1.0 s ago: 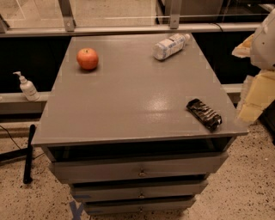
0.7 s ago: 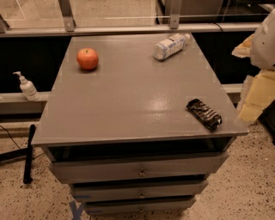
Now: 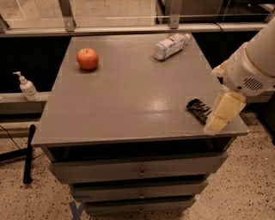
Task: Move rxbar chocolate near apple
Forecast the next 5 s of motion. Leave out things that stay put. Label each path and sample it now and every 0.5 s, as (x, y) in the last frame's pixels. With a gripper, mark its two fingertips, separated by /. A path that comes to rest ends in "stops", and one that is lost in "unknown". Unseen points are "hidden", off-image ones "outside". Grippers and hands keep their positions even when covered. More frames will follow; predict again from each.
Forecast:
black rxbar chocolate bar: (204, 114) (204, 114) (204, 114) (204, 113) (204, 112) (205, 112) (205, 112) (180, 103) (155, 94) (139, 88) (132, 82)
robot gripper with yellow fingers: (208, 132)/(212, 72) (197, 133)/(205, 81) (196, 130)/(204, 89) (199, 124)/(205, 98) (203, 119)/(206, 106) (204, 120)/(206, 107) (204, 120)/(207, 107) (180, 107)/(182, 98) (156, 94)/(156, 88) (140, 88)/(141, 82) (134, 82)/(134, 76)

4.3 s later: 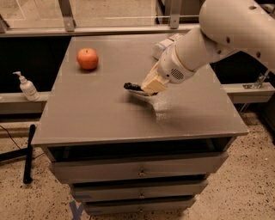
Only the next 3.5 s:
black rxbar chocolate bar: (141, 90) (134, 84) (128, 79) (120, 74) (112, 71) (107, 69) stops
robot gripper with yellow fingers: (142, 89)/(143, 84) (136, 84)/(136, 78) (130, 78)/(130, 73) (123, 74)/(123, 68) (114, 70)/(114, 65) (109, 69)/(109, 63) (107, 68)/(107, 63) (109, 80)/(108, 52)

